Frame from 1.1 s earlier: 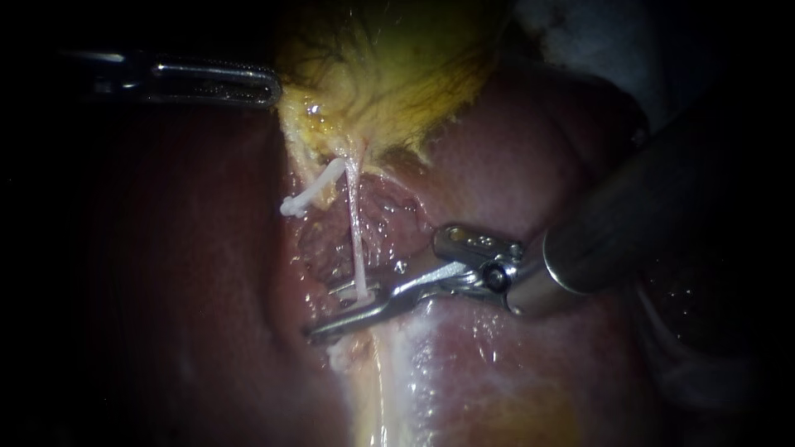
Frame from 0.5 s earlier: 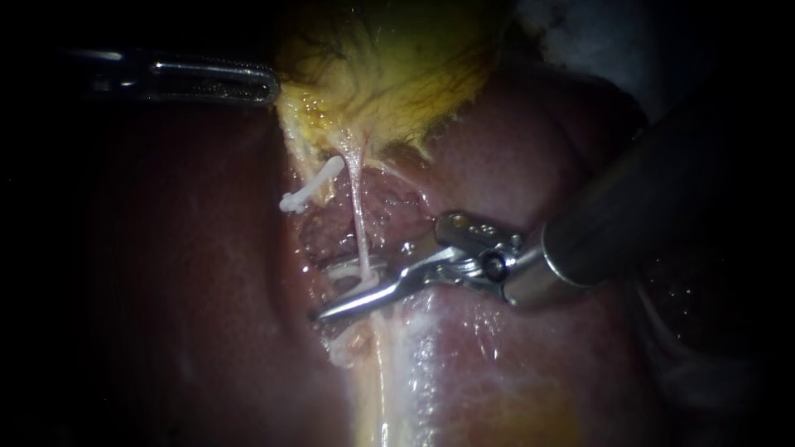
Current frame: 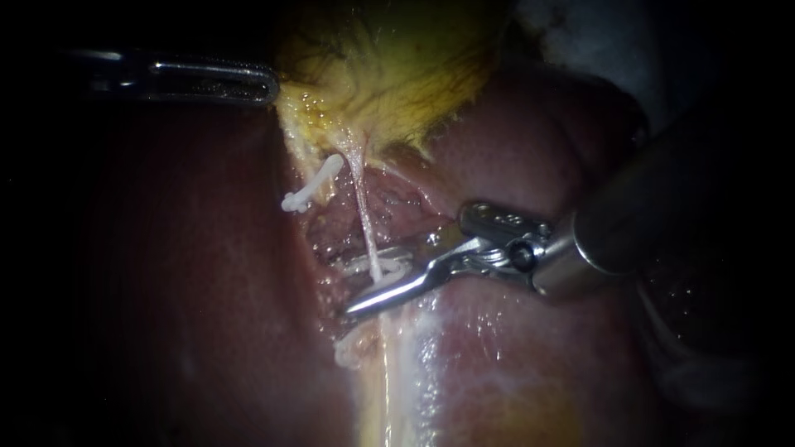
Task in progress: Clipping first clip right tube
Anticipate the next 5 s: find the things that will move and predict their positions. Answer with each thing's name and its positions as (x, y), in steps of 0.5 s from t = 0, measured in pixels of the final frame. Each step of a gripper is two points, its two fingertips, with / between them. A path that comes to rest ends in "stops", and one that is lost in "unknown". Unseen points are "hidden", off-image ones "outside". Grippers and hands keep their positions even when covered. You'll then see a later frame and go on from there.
white surgical clip: (376, 276) (377, 290) (378, 302) (382, 300) (393, 293) (403, 288) (412, 285) (420, 283) (432, 249) (447, 226) (450, 226)
right gripper: (335, 262)/(340, 314) (335, 276)/(344, 329) (334, 287)/(348, 341) (339, 286)/(354, 340) (355, 280)/(374, 335) (367, 276)/(384, 330) (374, 271)/(392, 327) (381, 266)/(400, 325) (392, 229)/(413, 293) (406, 203)/(424, 274) (407, 200)/(424, 275)

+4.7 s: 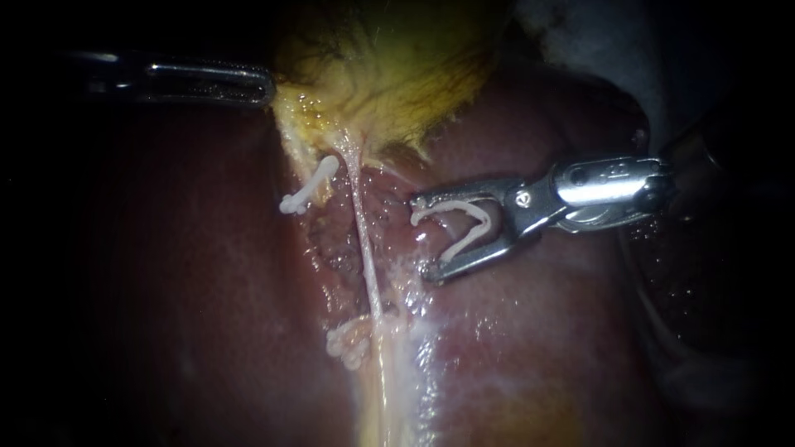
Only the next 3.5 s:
white surgical clip: (453, 225) (448, 226) (417, 242) (401, 255) (385, 270) (369, 293) (358, 305) (355, 319)
right gripper: (411, 201)/(427, 276) (405, 200)/(421, 274) (376, 227)/(399, 284) (360, 244)/(378, 297) (344, 261)/(359, 311) (328, 283)/(347, 335) (316, 293)/(336, 350) (311, 308)/(331, 361)

